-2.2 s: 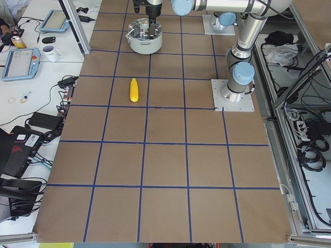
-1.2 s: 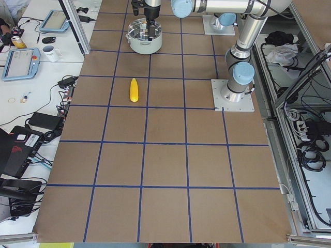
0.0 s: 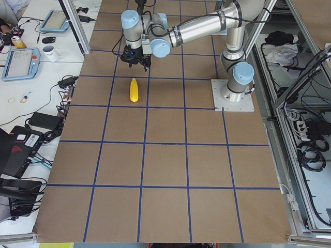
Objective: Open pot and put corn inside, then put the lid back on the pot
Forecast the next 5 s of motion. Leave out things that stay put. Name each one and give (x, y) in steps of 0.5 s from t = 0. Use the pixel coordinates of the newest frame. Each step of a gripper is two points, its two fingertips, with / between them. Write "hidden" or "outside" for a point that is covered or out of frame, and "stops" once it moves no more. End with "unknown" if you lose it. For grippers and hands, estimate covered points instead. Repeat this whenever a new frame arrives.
yellow corn cob: (134, 90) (134, 90) (134, 90) (134, 90) (134, 90) (134, 90) (133, 90) (130, 73) (127, 54) (128, 37) (130, 25)
robot's left gripper: (146, 71)/(132, 68) (145, 78)/(131, 77) (140, 83)/(126, 82) (138, 88)/(125, 88) (140, 90)/(127, 90) (141, 94)/(129, 94) (137, 93)/(131, 93) (131, 80)/(126, 80) (129, 56)/(124, 55) (127, 34)/(122, 31) (130, 27)/(126, 24)
robot's right gripper: (140, 24)/(142, 17) (142, 28)/(144, 21) (143, 28)/(145, 23) (143, 28)/(144, 24) (142, 22)/(143, 18) (143, 4)/(143, 0) outside outside stops

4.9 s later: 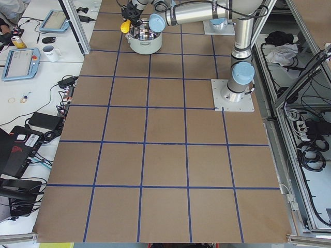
yellow corn cob: (128, 25) (134, 25) (139, 27) (141, 30) (143, 35) stops
robot's left gripper: (129, 28)/(124, 24) (134, 26)/(130, 23) (140, 28)/(136, 25) (141, 29)/(138, 26) (144, 26)/(135, 19) (144, 24)/(135, 13) (141, 29)/(136, 17) (137, 36)/(135, 24) (136, 38)/(135, 26) (134, 44)/(134, 32) (138, 54)/(138, 42)
robot's right gripper: outside outside outside outside outside outside outside outside outside (139, 15)/(140, 11) (141, 22)/(142, 19)

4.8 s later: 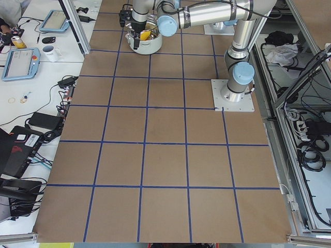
glass pot lid: (144, 21) (144, 24) (144, 26) stops
robot's left gripper: (135, 50)/(136, 38) (138, 57)/(138, 45) (139, 61)/(139, 49) (145, 58)/(145, 47) (148, 53)/(148, 42) (150, 49)/(151, 39) stops
robot's right gripper: (140, 19)/(141, 16) (142, 24)/(143, 20) (143, 25)/(144, 22) (143, 26)/(144, 22) (144, 26)/(145, 23) (144, 26)/(144, 23) (143, 26)/(144, 23) (144, 27)/(144, 23) (142, 26)/(143, 21) (139, 12)/(140, 6) outside

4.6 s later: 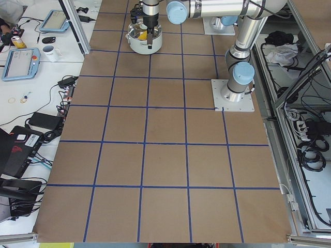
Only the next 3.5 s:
robot's right gripper: (141, 5)/outside outside outside stops

